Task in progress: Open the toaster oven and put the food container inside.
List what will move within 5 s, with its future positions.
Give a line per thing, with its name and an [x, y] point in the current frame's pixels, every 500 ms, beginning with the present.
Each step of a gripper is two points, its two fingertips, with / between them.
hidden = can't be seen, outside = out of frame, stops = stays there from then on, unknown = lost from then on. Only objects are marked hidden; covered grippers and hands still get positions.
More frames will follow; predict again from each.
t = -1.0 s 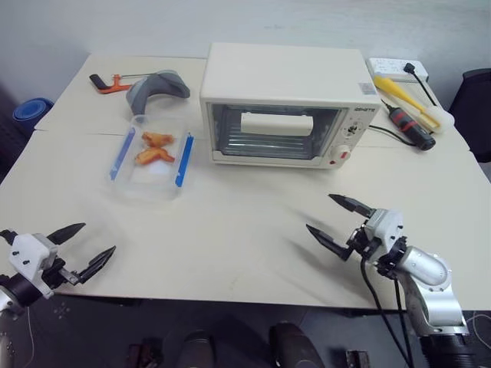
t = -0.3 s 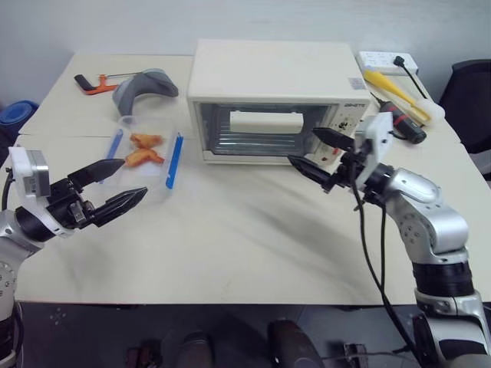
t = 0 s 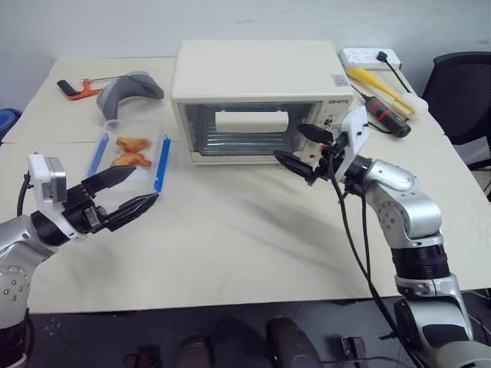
glass toaster oven door with white handle: [251, 132] [252, 153] [249, 159] [256, 185] [256, 192] [259, 192] [267, 193] [264, 193] [261, 192] [264, 193] [265, 193]
clear food container with blue clips and chicken wings: [129, 161] [129, 161] [125, 163] [137, 161] [139, 160] [142, 159] [153, 158] [148, 165] [144, 172] [114, 167] [183, 195]
left gripper: [136, 167]/[159, 194] [135, 167]/[156, 192] [185, 136]/[185, 140] [209, 184]/[207, 188] [191, 204]/[195, 211] [76, 222]/[109, 234] [80, 202]/[111, 196] [88, 194]/[107, 192] [97, 186]/[102, 188] [61, 166]/[64, 169] [149, 175]/[147, 179]
right gripper: [296, 127]/[273, 152] [287, 165]/[265, 200] [283, 170]/[263, 209] [349, 206]/[327, 239] [339, 197]/[318, 233] [303, 180]/[287, 224] [299, 180]/[286, 224] [296, 188]/[283, 233] [292, 197]/[280, 243] [295, 198]/[282, 244] [320, 198]/[304, 239]

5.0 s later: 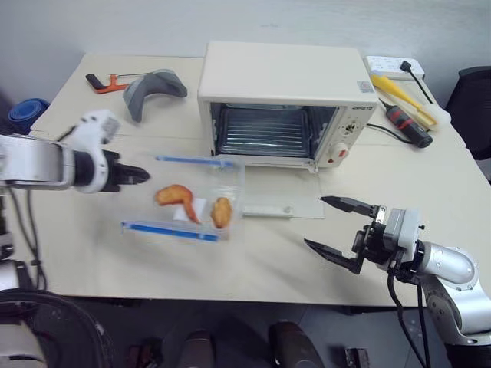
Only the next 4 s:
clear food container with blue clips and chicken wings: [183, 195] [249, 170] [259, 176] [261, 169] [263, 161] [263, 143] [255, 126] stops
left gripper: [149, 175]/[147, 179] [207, 156]/[206, 161] [223, 158]/[223, 163] [227, 170]/[226, 175] [230, 182]/[228, 186] [233, 169]/[231, 174] [211, 156]/[211, 161] [177, 192]/[181, 211] [171, 204]/[176, 245]
right gripper: [320, 198]/[304, 239] [332, 196]/[309, 235] [335, 195]/[309, 234] [313, 195]/[298, 220] [290, 194]/[287, 206] [279, 172]/[282, 176] [298, 158]/[301, 162] [311, 192]/[313, 196] [295, 203]/[297, 207]

